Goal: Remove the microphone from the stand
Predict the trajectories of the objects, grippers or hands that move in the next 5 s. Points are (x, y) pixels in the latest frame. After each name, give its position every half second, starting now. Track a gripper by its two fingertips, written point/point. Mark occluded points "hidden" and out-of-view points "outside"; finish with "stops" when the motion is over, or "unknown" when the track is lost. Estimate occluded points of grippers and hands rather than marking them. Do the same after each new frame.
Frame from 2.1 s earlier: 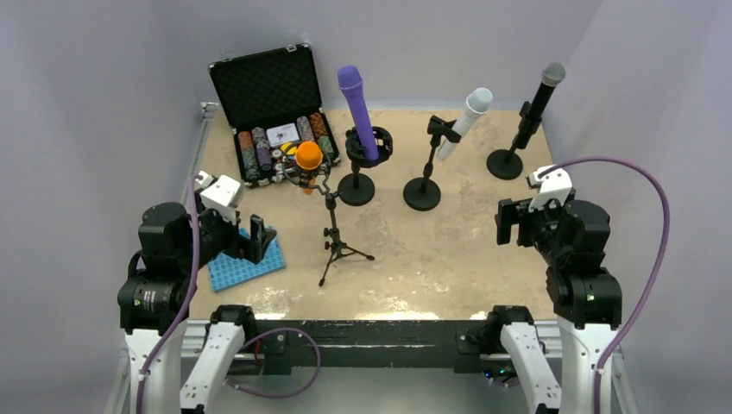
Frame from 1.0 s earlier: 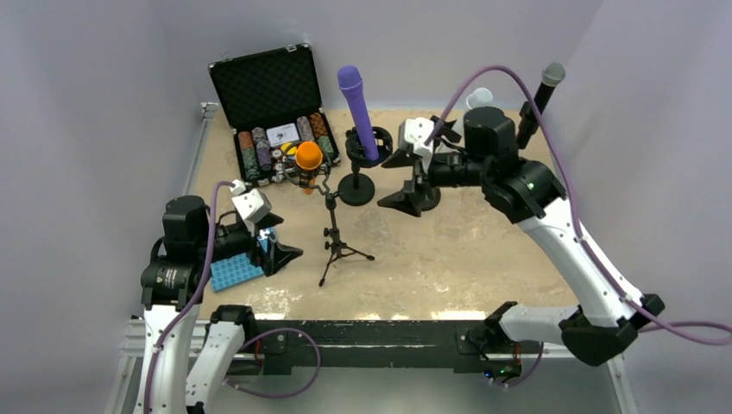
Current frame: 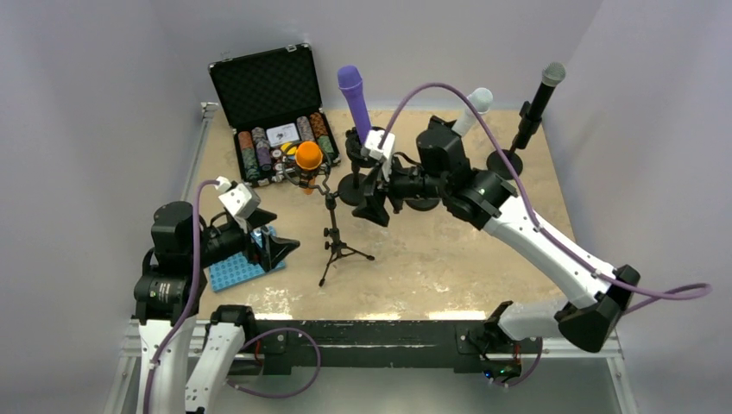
orange microphone: (309, 166) (309, 166) (309, 166) (309, 166) (311, 172) (325, 183) (347, 192) (359, 194) (363, 190) (366, 186) (366, 185)
black tripod stand with shock mount: (328, 215) (328, 215) (328, 215) (328, 215) (333, 220) (345, 226) (361, 230) (370, 231) (375, 230) stops
robot's left gripper: (277, 215)/(299, 240) (276, 225)/(297, 249) (269, 231)/(292, 254) (267, 231)/(290, 254) (263, 226)/(288, 250) (262, 220)/(287, 244) (260, 217)/(286, 241) (260, 215)/(285, 240) (262, 215)/(286, 241) (267, 215)/(289, 242) (277, 208)/(296, 237)
robot's right gripper: (353, 213)/(362, 184) (352, 243)/(358, 216) (332, 234)/(332, 212) (325, 229)/(326, 216) (330, 225)/(330, 223) (350, 241)/(349, 239) (371, 247)/(370, 245) (377, 245)/(376, 243) (386, 247)/(385, 245) (396, 256)/(388, 230) (410, 254)/(408, 220)

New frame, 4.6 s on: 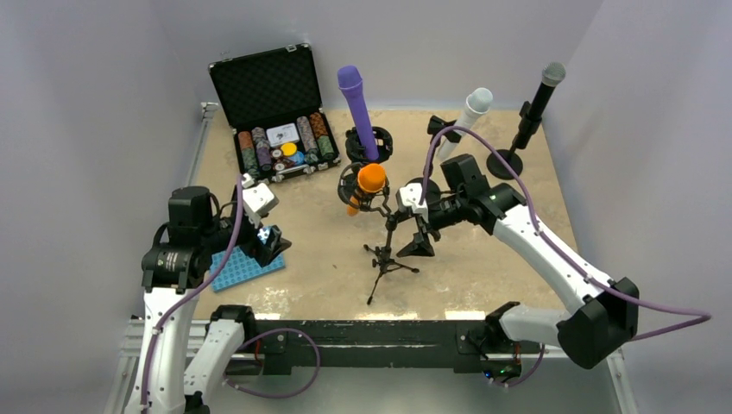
orange microphone: (367, 185) (366, 185) (365, 184) (365, 184) (365, 184) (365, 184) (365, 184) (365, 184) (369, 166) (381, 151) (367, 124)
black tripod stand with shock mount: (380, 228) (380, 227) (380, 226) (380, 226) (380, 226) (380, 226) (380, 226) (380, 226) (373, 225) (361, 223) (363, 225)
robot's left gripper: (269, 214)/(291, 241) (279, 206)/(297, 236) (285, 200)/(301, 232) (285, 206)/(301, 237) (295, 188)/(312, 218) (297, 184)/(314, 215) (297, 181)/(313, 213) (297, 179)/(313, 212) (295, 179)/(312, 212) (287, 171)/(305, 208) (290, 126)/(308, 171)
robot's right gripper: (397, 254)/(390, 224) (425, 255)/(427, 220) (445, 205)/(466, 158) (393, 182)/(402, 138) (377, 184)/(383, 141) (362, 194)/(364, 153) (359, 199)/(360, 159) (359, 192)/(360, 167) (362, 177)/(364, 153) (381, 154)/(385, 125) (392, 126)/(399, 94)

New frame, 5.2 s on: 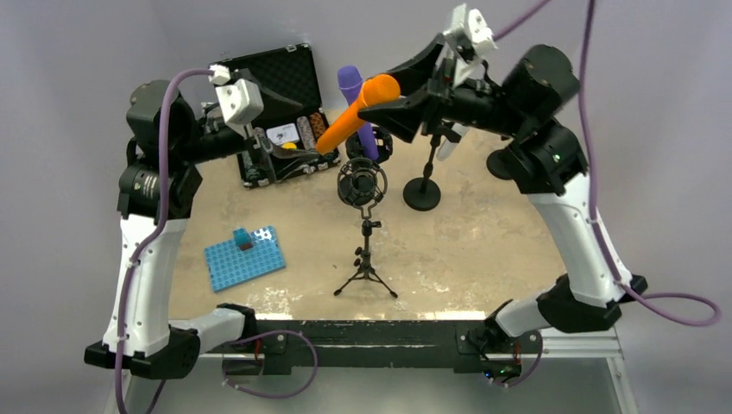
orange microphone: (359, 111) (343, 92) (344, 82) (345, 58) (338, 42) (334, 40) (336, 40) (339, 40) (347, 37) (427, 44) (520, 101)
robot's left gripper: (303, 106)/(318, 151) (312, 107)/(323, 142) (321, 115)/(325, 131) (325, 110)/(329, 122) (327, 98)/(332, 109) (330, 99)/(335, 110) (331, 100)/(336, 111) (334, 101)/(339, 113) (327, 88)/(341, 114) (289, 73)/(319, 101) (279, 79)/(312, 101)
robot's right gripper: (360, 107)/(367, 80) (347, 85)/(354, 59) (347, 77)/(353, 49) (337, 66)/(353, 23) (323, 65)/(336, 34) (304, 57)/(317, 32) (304, 54)/(315, 33) (306, 52)/(312, 40) (315, 51)/(322, 37) (399, 51)/(409, 32) (502, 93)/(521, 80)

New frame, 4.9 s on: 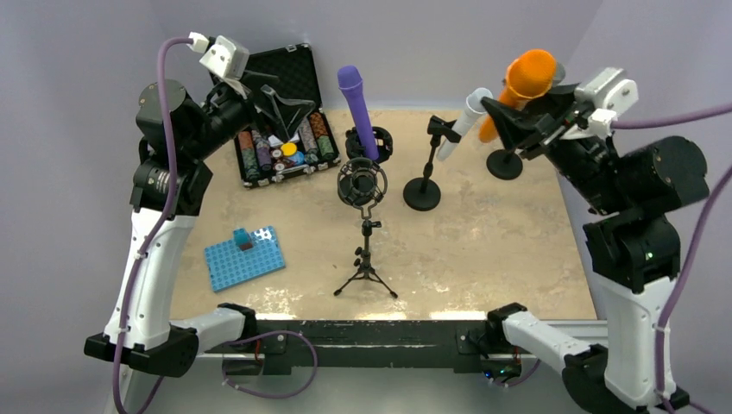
orange microphone: (519, 91) (525, 169) (512, 232) (513, 246) (519, 250) (524, 256) (522, 258) stops
robot's left gripper: (279, 78)/(312, 100) (279, 90)/(312, 111) (280, 101)/(312, 121) (280, 103)/(312, 123) (283, 107)/(314, 127) (288, 108)/(318, 128) (290, 108)/(319, 129) (292, 109)/(320, 130) (293, 110)/(321, 131) (299, 108)/(325, 129) (290, 122)/(315, 156)
robot's right gripper: (485, 92)/(502, 77) (512, 168)/(527, 163) (502, 227)/(515, 223) (505, 243)/(517, 239) (509, 247)/(521, 244) (514, 252)/(525, 249) (513, 255)/(525, 253) (508, 256)/(529, 254) (504, 256)/(534, 253) (511, 241)/(545, 237) (514, 229)/(552, 221)

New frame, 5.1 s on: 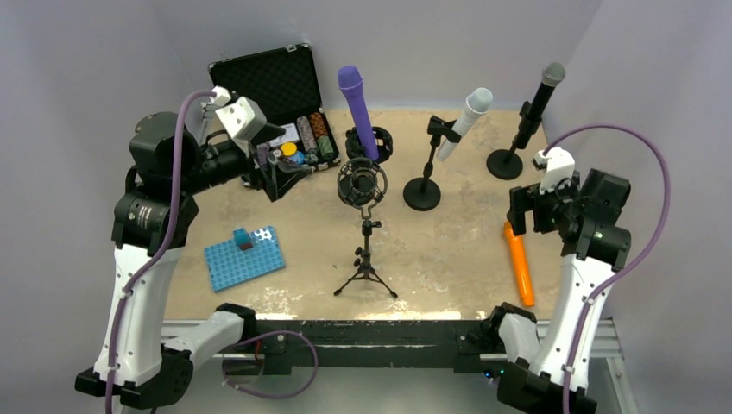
robot's left gripper: (286, 131)/(311, 167) (302, 199)/(313, 228) (325, 217)/(331, 236) (342, 222)/(346, 238) (317, 232)/(323, 253) (304, 235)/(311, 257) (302, 235)/(310, 258) (301, 239)/(308, 261) (302, 240)/(308, 261) (310, 241)/(315, 262) (331, 225)/(337, 241)
robot's right gripper: (508, 215)/(545, 204) (446, 192)/(462, 157) (382, 181)/(380, 145) (409, 252)/(413, 221) (378, 254)/(384, 227) (361, 247)/(364, 232) (357, 243)/(357, 239) (374, 249)/(372, 245) (384, 242)/(376, 225) (397, 245)/(388, 216) (410, 222)/(414, 186)

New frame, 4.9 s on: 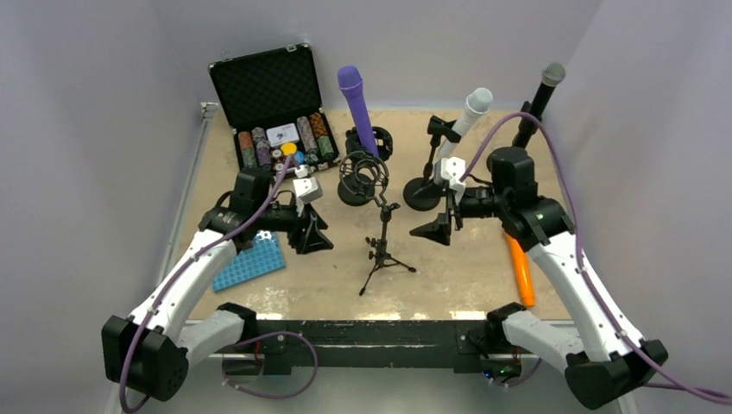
black tripod stand with shock mount: (377, 220) (377, 220) (377, 220) (377, 220) (377, 220) (377, 220) (379, 223) (377, 227) (379, 232) stops
robot's left gripper: (328, 228)/(333, 245) (338, 225)/(347, 236) (341, 228)/(348, 238) (347, 219)/(348, 244) (364, 235)/(362, 255) (371, 232)/(369, 249) (376, 236)/(374, 251) (379, 245)/(378, 254) (379, 251)/(379, 259) (381, 257)/(382, 260) (352, 237)/(360, 258)
robot's right gripper: (410, 231)/(412, 196) (388, 212)/(392, 172) (390, 219)/(394, 181) (398, 231)/(405, 197) (385, 254)/(390, 226) (375, 244)/(377, 222) (374, 232)/(374, 229) (375, 237)/(375, 234) (379, 245)/(379, 242) stops

